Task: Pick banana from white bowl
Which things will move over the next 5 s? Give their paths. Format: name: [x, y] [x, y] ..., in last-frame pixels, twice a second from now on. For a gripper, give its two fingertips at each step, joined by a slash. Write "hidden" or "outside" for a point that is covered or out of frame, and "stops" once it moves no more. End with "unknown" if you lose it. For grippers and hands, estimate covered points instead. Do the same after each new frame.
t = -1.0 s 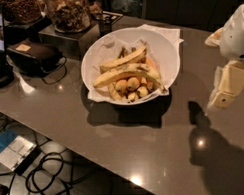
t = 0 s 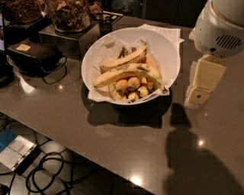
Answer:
robot gripper: [191, 107]/[191, 38] [192, 106]/[192, 36] [183, 104]/[184, 35] [169, 100]/[173, 36] [156, 97]/[162, 36] [147, 97]/[156, 38] [144, 96]/[153, 40] [140, 95]/[149, 41] [136, 94]/[145, 42] [135, 91]/[143, 43] [133, 89]/[141, 43]

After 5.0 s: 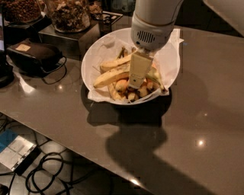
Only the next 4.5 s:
large spotted yellow banana: [129, 74] [129, 74] [129, 75] [128, 75] [128, 74] [127, 74] [127, 72] [125, 71] [120, 74] [110, 78]
robot gripper: [133, 89]/[141, 43] [134, 90]/[142, 46] [136, 91]/[143, 50] [137, 90]/[144, 55] [139, 83]/[143, 62] [140, 79]/[142, 66] [139, 75]/[142, 63] [137, 73]/[140, 61] [132, 75]/[135, 63] [124, 78]/[126, 66]

